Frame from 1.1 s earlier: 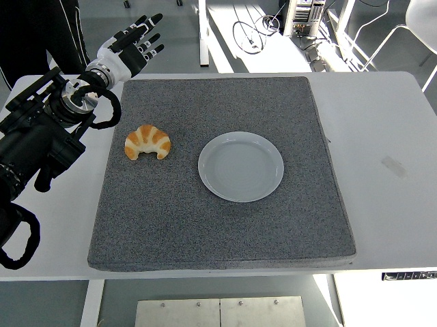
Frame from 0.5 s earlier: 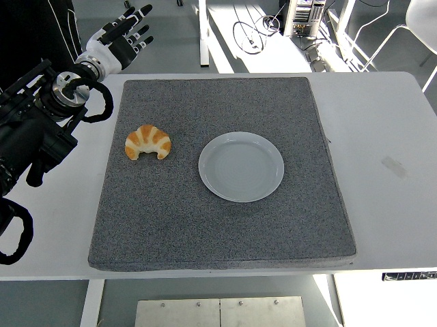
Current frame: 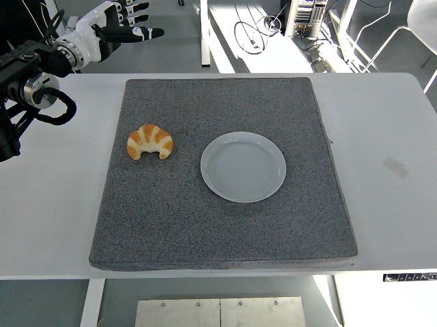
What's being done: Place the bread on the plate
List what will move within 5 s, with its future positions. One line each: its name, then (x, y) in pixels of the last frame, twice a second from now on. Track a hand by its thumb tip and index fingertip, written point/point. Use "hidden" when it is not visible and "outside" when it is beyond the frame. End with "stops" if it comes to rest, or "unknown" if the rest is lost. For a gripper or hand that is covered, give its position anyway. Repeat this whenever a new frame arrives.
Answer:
croissant: (148, 142) (148, 142) (148, 142) (148, 142) (148, 142) (149, 140) (155, 124) (181, 89) (233, 133) (231, 149) (226, 156)
black and white robot hand: (164, 32)/(148, 5) (154, 100)/(165, 49) (143, 131)/(162, 84) (143, 151)/(167, 110) (148, 163)/(173, 122) (151, 155)/(170, 130) (159, 134)/(175, 115) (184, 101)/(203, 80) (235, 144)/(256, 126) (234, 160)/(254, 142) (228, 167)/(248, 150)

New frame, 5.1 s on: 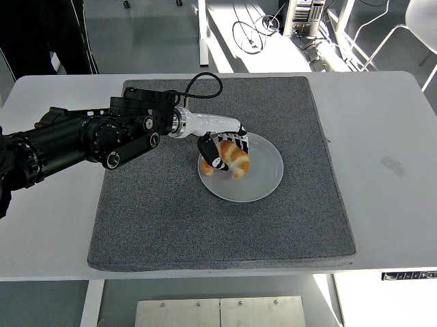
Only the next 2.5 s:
croissant: (225, 158) (234, 157) stops
black and white robot hand: (227, 169)/(247, 151) (234, 161)/(265, 121) (251, 139)/(281, 87) (287, 70)/(304, 10) (240, 12)/(236, 0) (175, 13)/(188, 1)

